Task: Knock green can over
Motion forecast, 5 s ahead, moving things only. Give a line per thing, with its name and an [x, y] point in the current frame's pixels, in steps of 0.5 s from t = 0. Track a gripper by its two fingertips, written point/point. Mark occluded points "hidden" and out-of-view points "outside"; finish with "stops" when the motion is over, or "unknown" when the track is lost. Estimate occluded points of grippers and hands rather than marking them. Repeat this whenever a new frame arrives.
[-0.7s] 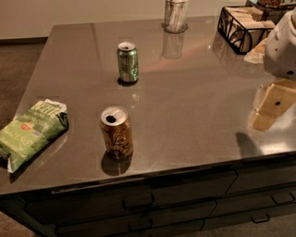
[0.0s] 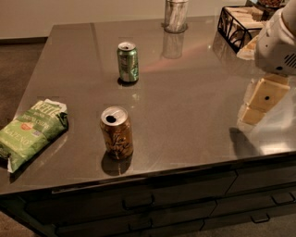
green soda can: [128, 62] [128, 62] [128, 62] [128, 62] [128, 62] [128, 62] [128, 62] [133, 60] [137, 57] [147, 56] [167, 66]
robot gripper: [242, 128]/[239, 55] [214, 115]/[216, 53] [185, 103]/[194, 51] [157, 93]/[174, 50] [140, 84]/[160, 47] [128, 75]/[149, 44] [118, 70]/[140, 43] [122, 65]/[141, 42] [125, 59]/[141, 42] [134, 57]/[147, 44] [154, 69]/[164, 54]

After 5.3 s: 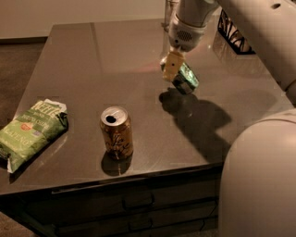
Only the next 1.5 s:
robot gripper: [167, 79]/[174, 62] [170, 87]/[176, 67] [174, 95]/[178, 72] [176, 100]/[179, 75]

